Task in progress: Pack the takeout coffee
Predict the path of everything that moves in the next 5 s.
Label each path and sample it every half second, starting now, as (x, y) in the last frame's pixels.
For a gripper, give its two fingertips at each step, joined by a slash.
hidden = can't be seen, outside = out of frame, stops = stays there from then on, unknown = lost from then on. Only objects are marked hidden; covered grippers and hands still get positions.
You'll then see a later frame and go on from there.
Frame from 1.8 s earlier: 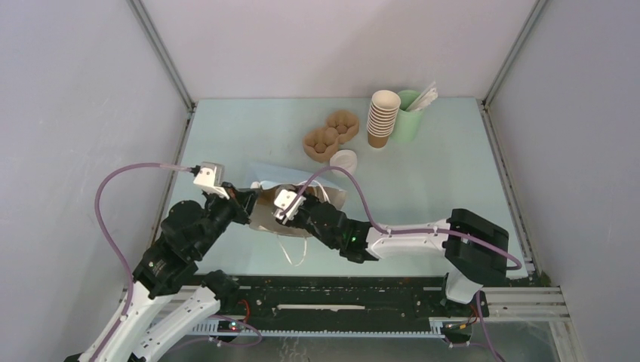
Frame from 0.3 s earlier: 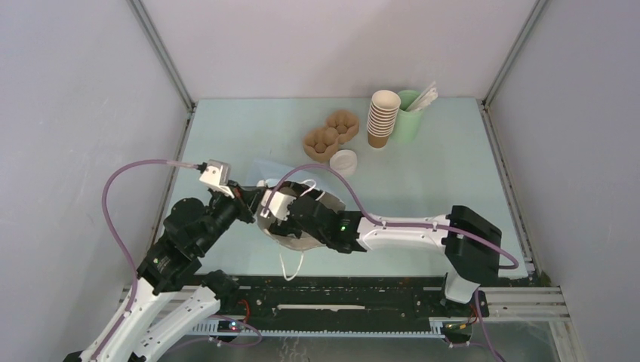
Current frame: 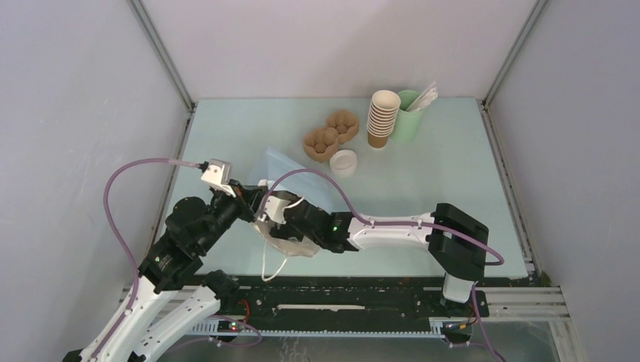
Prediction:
robot's left gripper: (267, 186)/(267, 186) (264, 186)/(264, 186) (262, 186)/(262, 186) (258, 186)/(258, 186) (256, 188)/(256, 188) (256, 193)/(256, 193) (256, 196)/(256, 196) (253, 199)/(253, 199) (248, 191)/(248, 191) (253, 188)/(253, 188) (258, 188)/(258, 188)
robot's right gripper: (290, 221)/(300, 195) (290, 214)/(300, 189) (288, 212)/(297, 187) (287, 209)/(294, 186) (286, 213)/(295, 189) (280, 216)/(291, 191) (283, 209)/(296, 186) (282, 211)/(295, 190) (279, 217)/(291, 191) (276, 220)/(287, 193) (280, 213)/(293, 186)

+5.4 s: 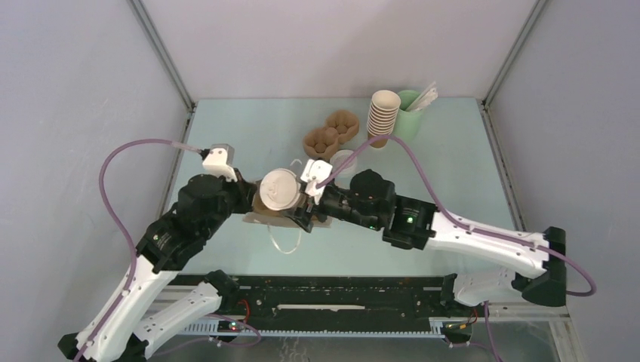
brown coffee cup with white lid: (280, 191) (319, 192) (354, 193) (352, 197) (359, 207) (361, 213) stops
robot's left gripper: (256, 186)/(256, 186) (241, 188)/(241, 188) stops
robot's right gripper: (280, 210)/(292, 180) (346, 183)/(367, 157) (348, 204)/(367, 192) (346, 207)/(365, 196) (350, 219)/(373, 208) (353, 214)/(379, 205) (355, 217)/(382, 207) (354, 217)/(379, 206) stops

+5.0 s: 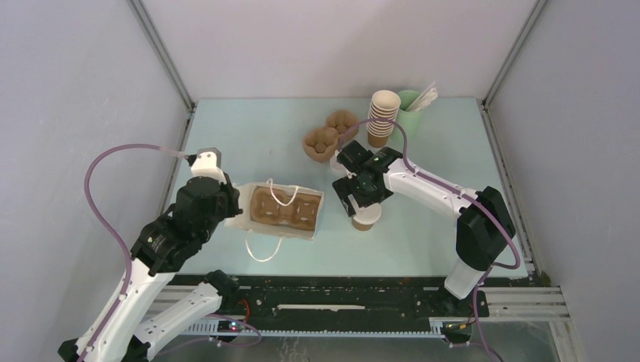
light blue paper bag: (278, 210) (278, 211) (277, 213) (277, 206) (274, 207) (272, 206) (269, 205) (265, 205) (261, 205) (272, 207) (291, 212)
brown coffee cup with white lid: (365, 215) (367, 203) (367, 194) (312, 212) (269, 223) (284, 230) hidden hidden hidden hidden hidden
brown pulp cup carrier: (285, 209) (282, 207) (279, 205) (277, 199) (271, 201) (269, 201) (267, 202) (263, 203) (260, 205) (271, 204) (291, 207)
robot's left gripper: (237, 191)/(237, 191) (238, 191)/(238, 191) (243, 184)/(243, 184) (246, 180)/(246, 180) (240, 183)/(240, 183) (239, 183)/(239, 183) (238, 184)/(238, 184) (232, 183)/(232, 183) (233, 181)/(233, 181) (242, 181)/(242, 181) (267, 190)/(267, 190)
robot's right gripper: (352, 215)/(377, 202) (355, 210)/(378, 196) (366, 205)/(390, 186) (326, 230)/(344, 196) (259, 238)/(276, 202) (288, 257)/(302, 219) (283, 258)/(300, 219) (265, 241)/(283, 207) (285, 234)/(303, 202) (294, 239)/(310, 208) (310, 242)/(323, 209)

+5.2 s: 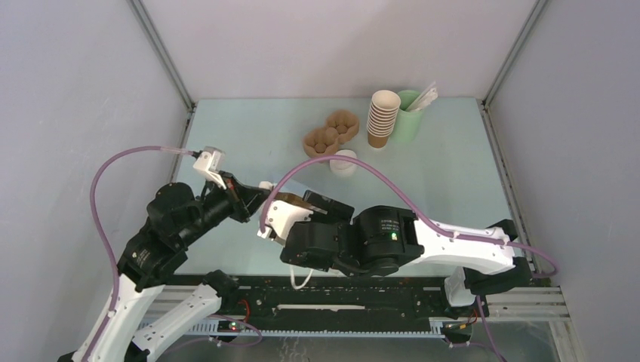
light blue paper bag: (300, 215) (287, 211) (289, 215) (292, 216) (295, 220) (295, 218) (294, 216) (295, 216) (296, 217) (296, 213) (295, 206)
brown pulp cup carrier: (301, 209) (289, 210) (288, 212) (293, 213) (293, 215) (295, 217) (297, 215) (298, 214) (299, 212) (298, 209) (296, 205)
robot's left gripper: (270, 190)/(270, 190) (263, 196)/(263, 196) (259, 198)/(259, 198) (266, 202)/(266, 202) (265, 204)/(265, 204) (266, 206)/(266, 206) (264, 206)/(264, 206) (266, 207)/(266, 207) (266, 207)/(266, 207) (255, 207)/(255, 207) (233, 204)/(251, 200)
robot's right gripper: (312, 243)/(325, 209) (299, 251)/(310, 219) (305, 247)/(315, 216) (315, 243)/(325, 214) (306, 251)/(318, 223) (313, 244)/(324, 218) (315, 244)/(328, 219) (310, 232)/(324, 208) (310, 230)/(323, 206) (301, 229)/(316, 205) (299, 218)/(317, 196)

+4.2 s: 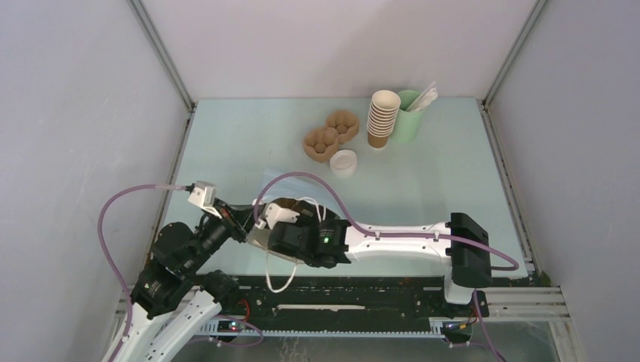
light blue paper bag: (296, 217) (295, 210) (295, 204) (296, 206) (297, 209) (298, 211) (316, 215) (321, 215) (319, 214) stops
brown pulp cup carrier: (299, 211) (297, 207) (295, 204) (297, 203) (300, 203) (302, 202) (315, 211) (321, 210) (321, 207) (319, 205) (316, 204)
robot's left gripper: (263, 205)/(263, 205) (246, 204)/(248, 203) (236, 210)/(257, 205) (246, 215)/(265, 213) (249, 211)/(261, 209) (257, 214)/(257, 214) (278, 222)/(278, 222) (284, 223)/(284, 223) (283, 221)/(283, 221) (277, 218)/(277, 218) (277, 221)/(277, 221)
robot's right gripper: (307, 234)/(320, 210) (300, 216)/(318, 195) (300, 219)/(318, 197) (300, 218)/(318, 196) (300, 218)/(318, 196) (303, 229)/(315, 203) (318, 242)/(327, 215) (339, 238)/(347, 211) (340, 228)/(349, 203) (340, 224)/(348, 199) (339, 222)/(346, 197)

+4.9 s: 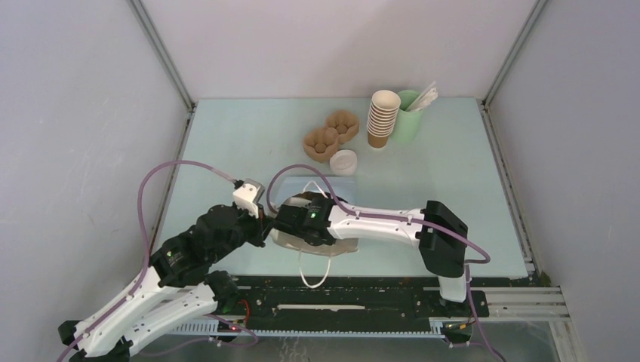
robot's right gripper: (339, 222)/(347, 197) (334, 217)/(342, 194) (331, 212)/(339, 189) (328, 208)/(336, 185) (325, 207)/(333, 184) (326, 212)/(334, 187) (326, 215)/(334, 189) (326, 214)/(333, 190) (327, 219)/(335, 192) (328, 225)/(335, 197) (328, 226)/(335, 197)

